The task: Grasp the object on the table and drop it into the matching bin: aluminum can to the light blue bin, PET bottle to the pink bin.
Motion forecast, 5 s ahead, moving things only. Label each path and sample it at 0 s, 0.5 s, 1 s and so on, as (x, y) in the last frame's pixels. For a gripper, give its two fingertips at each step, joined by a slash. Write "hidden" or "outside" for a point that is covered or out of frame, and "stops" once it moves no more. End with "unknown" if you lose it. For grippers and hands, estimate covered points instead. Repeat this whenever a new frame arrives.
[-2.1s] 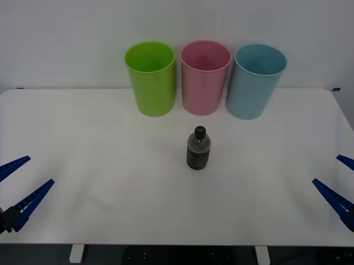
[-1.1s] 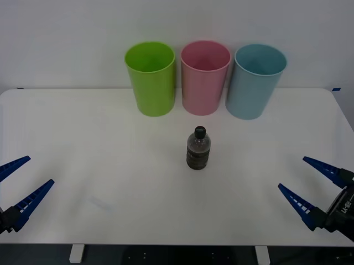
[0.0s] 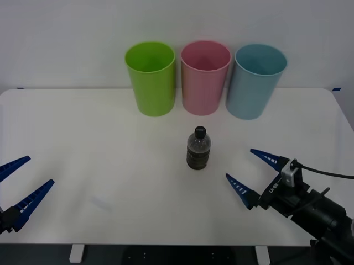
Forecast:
PET bottle with black cap: (199, 150) (199, 150) (199, 150) (199, 149) (200, 148) (202, 143) (206, 135) (224, 123) (249, 99) (247, 57) (227, 29)
robot's right gripper: (229, 174)/(252, 152) (212, 168)/(234, 147) (196, 163)/(218, 143) (186, 156)/(207, 137) (186, 154)/(203, 139) (193, 147)/(197, 143) (196, 136)/(201, 132) (214, 123)/(219, 119) (237, 98)/(242, 95) (234, 55)/(239, 53) (216, 27)/(221, 26)

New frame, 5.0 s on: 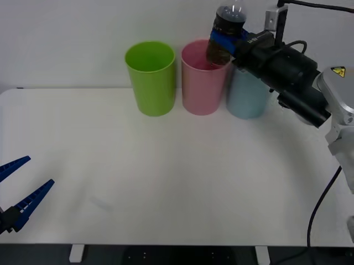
PET bottle with black cap: (227, 29) (216, 19) (211, 17) (208, 21) (205, 45) (202, 69) (201, 77) stops
robot's right gripper: (216, 27)/(221, 26) (205, 19)/(210, 17) (202, 18)/(208, 17) (193, 20)/(214, 15) (193, 26)/(221, 17) (210, 40)/(237, 28) (233, 71)/(258, 55) (253, 107)/(277, 84) (273, 139)/(293, 112) (279, 162)/(300, 135) (282, 175)/(301, 146)

